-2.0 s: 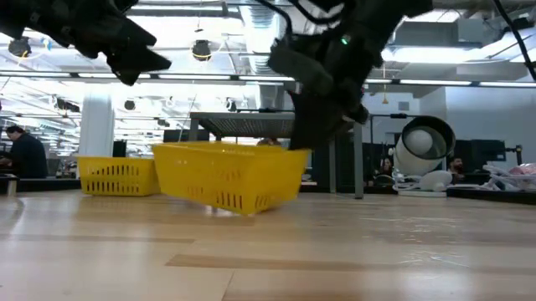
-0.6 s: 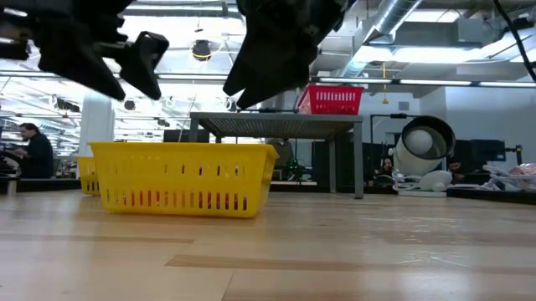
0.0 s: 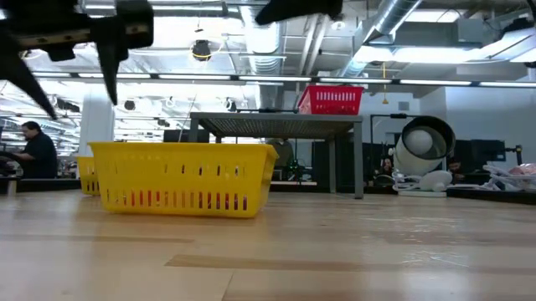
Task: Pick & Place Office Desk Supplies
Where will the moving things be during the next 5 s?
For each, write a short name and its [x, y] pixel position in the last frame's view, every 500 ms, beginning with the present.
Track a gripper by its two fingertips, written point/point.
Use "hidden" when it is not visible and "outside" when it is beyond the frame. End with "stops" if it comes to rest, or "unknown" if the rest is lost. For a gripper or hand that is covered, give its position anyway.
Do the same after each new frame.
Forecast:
yellow basket with supplies: [184, 179] [184, 179] [184, 179] [177, 175] [180, 172] [194, 171] [214, 147] [242, 94] [256, 61] [258, 60] [260, 59]
left gripper: [56, 119]/[116, 105] [92, 165]/[139, 144] [91, 165]/[134, 148] [93, 162]/[126, 152] [100, 158]/[123, 154] [115, 154]/[125, 151] [134, 129]/[144, 126] [173, 81]/[180, 78] [206, 46]/[211, 43] [226, 44]/[231, 41] [247, 42]/[250, 39]
right gripper: [255, 21]/[262, 24] [263, 5]/[269, 11] [265, 6]/[270, 12] [265, 6]/[270, 12] [265, 7]/[271, 13] [265, 8]/[271, 13] [273, 13]/[278, 19] [304, 18]/[313, 29] [350, 23]/[363, 41] [380, 35]/[391, 47] [410, 48]/[418, 53]

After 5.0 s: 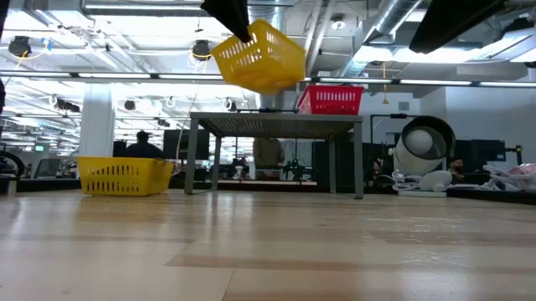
yellow basket with supplies: [260, 59] [253, 84] [259, 94] [269, 97] stops
left gripper: [247, 42]/[250, 39] [247, 71]/[251, 69] [255, 83]/[259, 80] [266, 86]/[270, 84] outside outside outside [217, 59]/[219, 60] [217, 88]/[219, 88] [230, 101]/[232, 100] [237, 99]/[239, 98]
right gripper: [410, 48]/[418, 53] [418, 42]/[431, 48] [418, 41]/[431, 47] [417, 42]/[430, 47] outside outside outside [260, 46]/[264, 59] [264, 41]/[265, 55] [270, 39]/[268, 55] [276, 30]/[276, 45]

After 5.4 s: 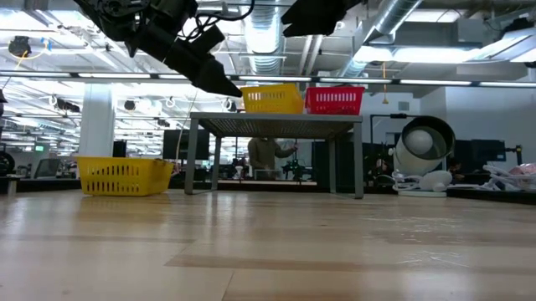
left gripper: [240, 96]/[242, 94] [245, 90]/[248, 89] [213, 83]/[215, 82] [188, 65]/[190, 65] [182, 56]/[184, 58] [164, 68]/[166, 69] [156, 80]/[158, 81] [134, 104]/[138, 102] [118, 132]/[123, 131] [112, 146]/[121, 149] [107, 160]/[117, 162]
right gripper: [281, 20]/[284, 34] [281, 23]/[284, 37] [282, 21]/[285, 36] [280, 14]/[282, 25] [280, 13]/[282, 18] outside [363, 3]/[365, 5] [369, 19]/[370, 22] [363, 28]/[364, 31] stops

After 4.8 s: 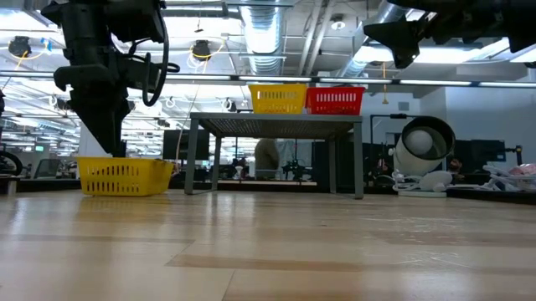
yellow plastic basket: [124, 176] [124, 176] [123, 176] [123, 170] [122, 161] [121, 153] [131, 120] [152, 112] [172, 104] [193, 97] [205, 95]
left gripper: [109, 154]/[120, 159] [103, 170]/[113, 168] [100, 176]/[106, 174] [103, 167]/[107, 165] [107, 155]/[111, 153] [111, 143]/[114, 140] [124, 115]/[127, 112] [143, 107]/[146, 105] [161, 100]/[164, 98] [179, 94]/[183, 91] [191, 93]/[194, 91]

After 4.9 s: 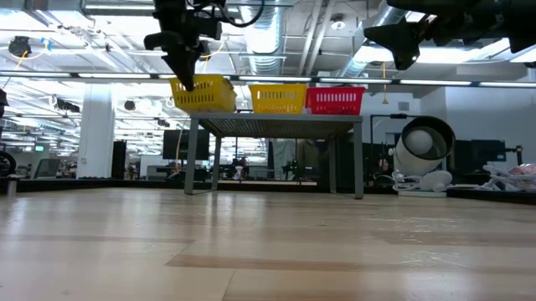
yellow plastic basket: [204, 94] [210, 100] [216, 100] [223, 93] [222, 97] stops
left gripper: [189, 91]/[193, 89] [198, 100]/[201, 98] [204, 100]/[208, 99] [214, 90]/[218, 89] [214, 96]/[218, 94] [219, 84]/[222, 82] [224, 72]/[227, 70] outside outside outside outside

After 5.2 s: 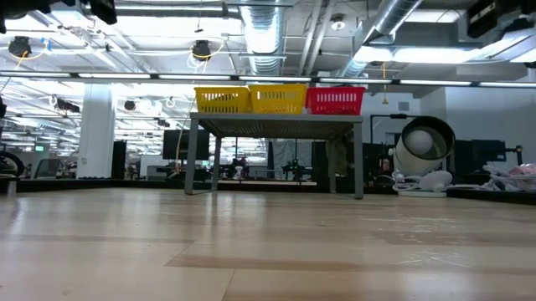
left gripper: outside [122, 0]/[126, 2] [126, 8]/[128, 12] [125, 18]/[128, 22] [125, 28]/[127, 32] [124, 38]/[126, 42] [125, 49]/[127, 52] [126, 59]/[128, 62] [127, 69]/[129, 73] [129, 66]/[130, 69] [130, 62]/[132, 66]
right gripper: outside [472, 0]/[475, 2] [458, 17]/[460, 19] [456, 29]/[458, 31] [454, 41]/[455, 43] [451, 53]/[453, 55] stops

